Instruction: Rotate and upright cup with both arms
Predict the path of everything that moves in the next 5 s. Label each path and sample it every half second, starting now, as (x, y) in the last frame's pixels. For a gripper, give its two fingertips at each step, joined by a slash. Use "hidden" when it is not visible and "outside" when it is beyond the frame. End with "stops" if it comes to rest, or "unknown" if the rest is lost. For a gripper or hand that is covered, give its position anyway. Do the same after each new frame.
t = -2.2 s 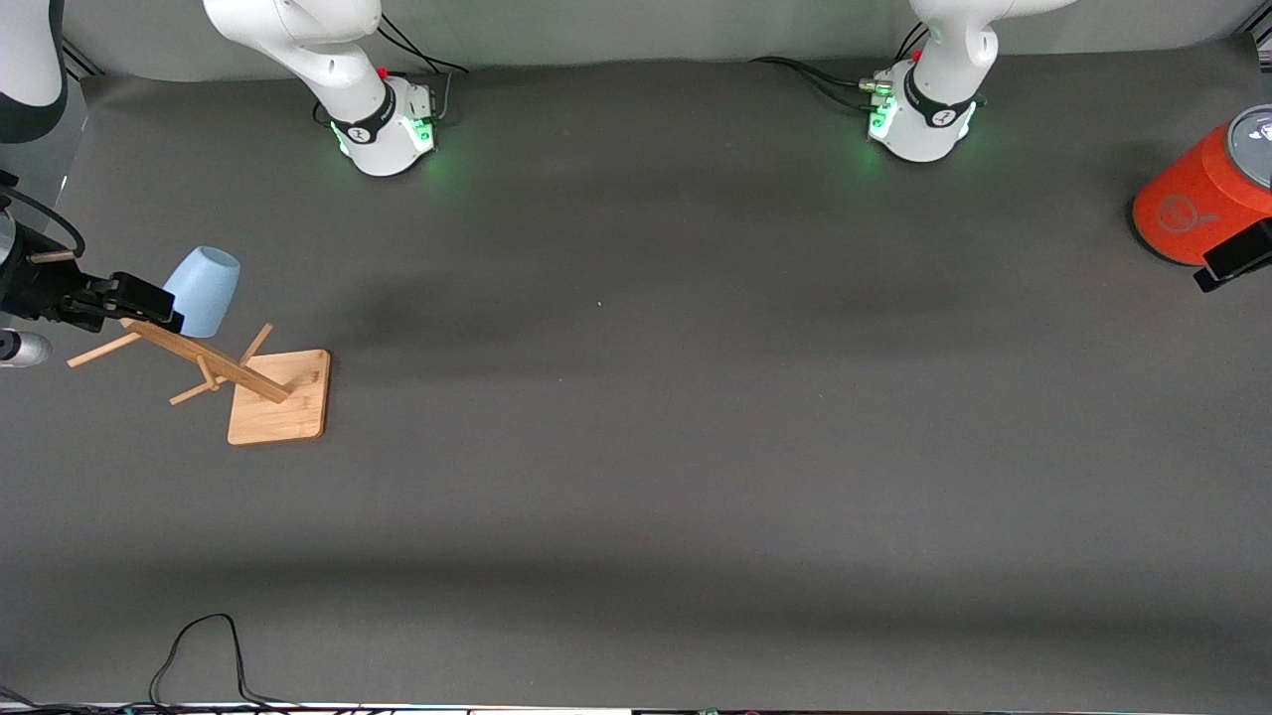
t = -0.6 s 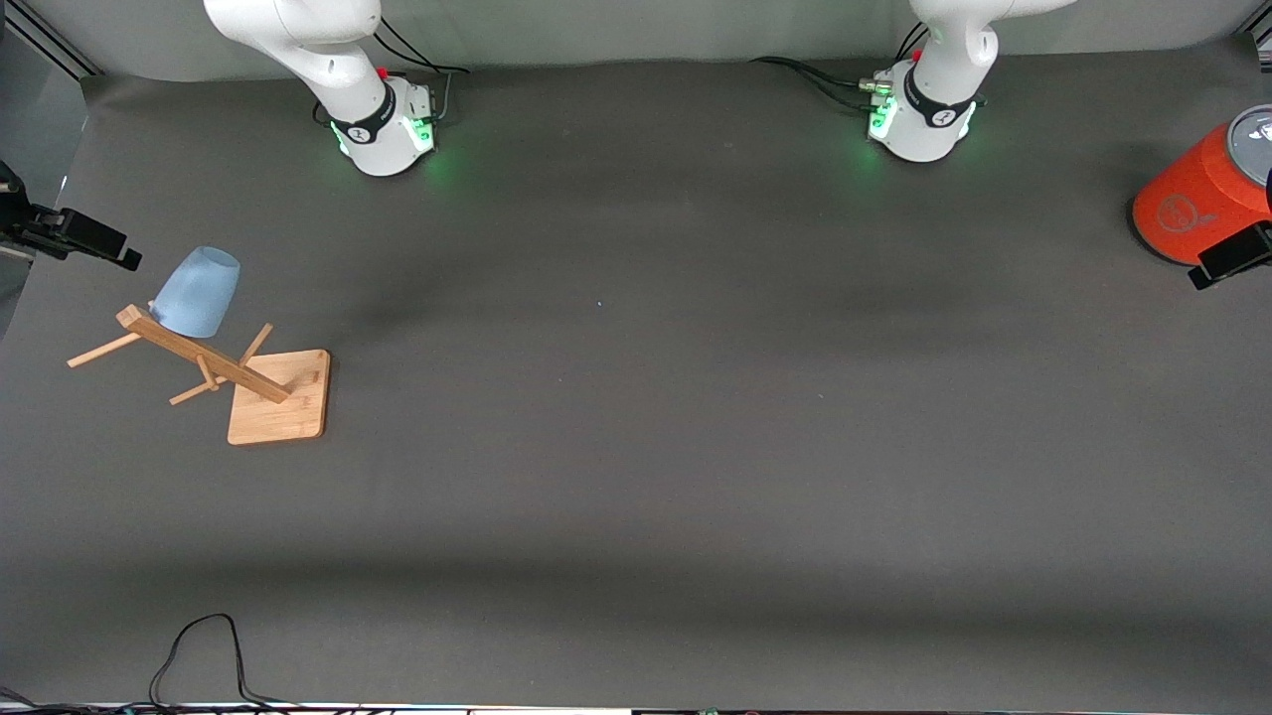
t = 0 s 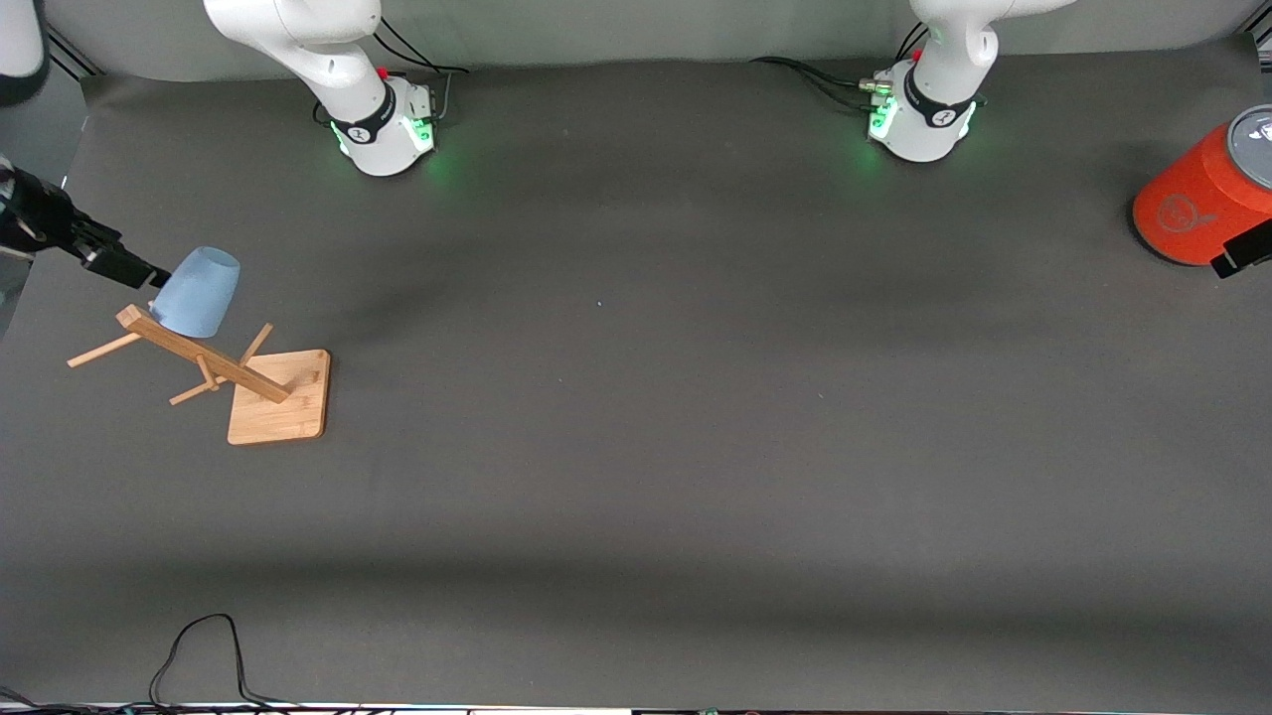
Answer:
light blue cup: (199, 292) (199, 292) (200, 283) (201, 272) (202, 260) (266, 222) (429, 202) (593, 242) (682, 288) (706, 306) (710, 310)
robot's left gripper: (1220, 269)/outside (1231, 267)/outside (1212, 267)/outside (1212, 269)/outside (1230, 283)/outside (1224, 299)/outside (1218, 296)/outside (1215, 296)/outside (1214, 291)/outside (1210, 294)/outside (1205, 295)/outside
robot's right gripper: (119, 243)/(165, 280) (162, 276)/(200, 312) (179, 288)/(215, 323) (186, 293)/(217, 323) (185, 277)/(218, 307) (235, 227)/(268, 259) (407, 190)/(435, 231) (576, 232)/(593, 279) (663, 276)/(672, 320) (686, 294)/(692, 333) (693, 298)/(697, 336)

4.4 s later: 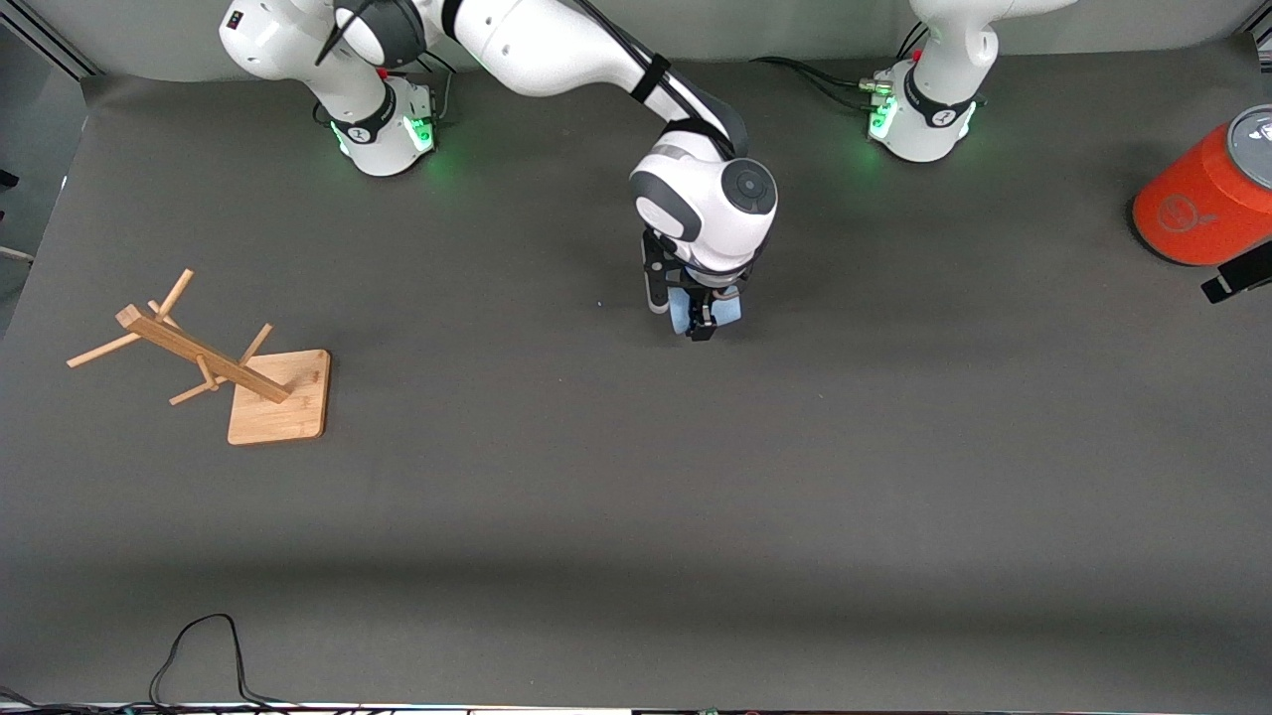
light blue cup: (706, 306) (709, 310) (713, 314) (715, 324) (717, 336) (720, 349) (724, 361) stops
robot's left gripper: (1211, 294)/outside (1207, 295)/outside (1195, 296)/outside (1186, 297)/(1268, 279) (1149, 304)/(1231, 289) (1115, 308)/(1197, 295) (939, 334)/(1019, 318) (732, 359)/(798, 350) (674, 370)/(727, 367) (690, 379)/(734, 387) (706, 363)/(738, 375)
robot's right gripper: (685, 293)/(691, 332) (693, 298)/(697, 336) (693, 299)/(698, 344) (700, 294)/(704, 340) (682, 248)/(691, 300) (558, 219)/(582, 282) (354, 230)/(399, 291) (182, 246)/(242, 283) (116, 296)/(181, 310) (114, 319)/(183, 324) (113, 321)/(183, 323)

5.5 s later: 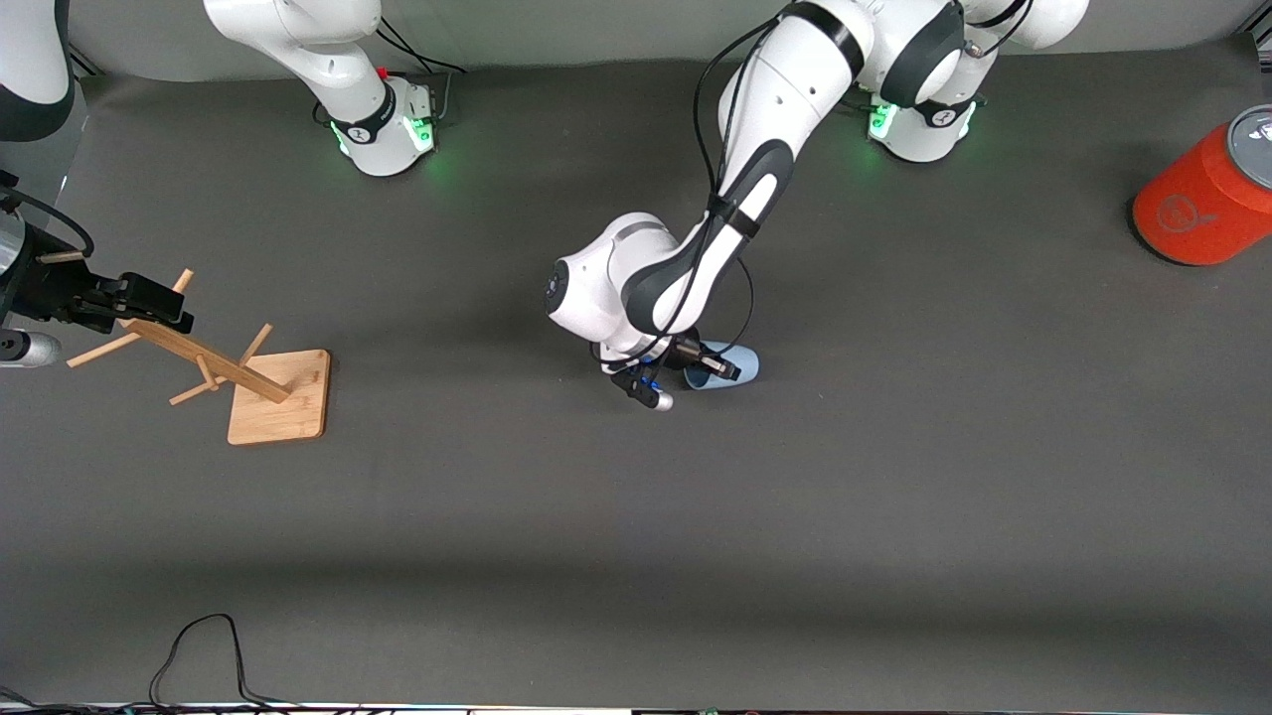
light blue cup: (723, 365) (762, 368) (881, 356) (955, 344) (806, 382) (698, 400) (679, 401) stops
robot's left gripper: (732, 372)/(737, 375) (755, 375)/(760, 377) (947, 350)/(956, 350) (984, 339)/(992, 339) (818, 384)/(824, 383) (700, 394)/(705, 393) (693, 405)/(698, 404) (679, 415)/(723, 402) (811, 409)/(881, 388) (1050, 399)/(1131, 376) (1053, 348)/(1131, 328)

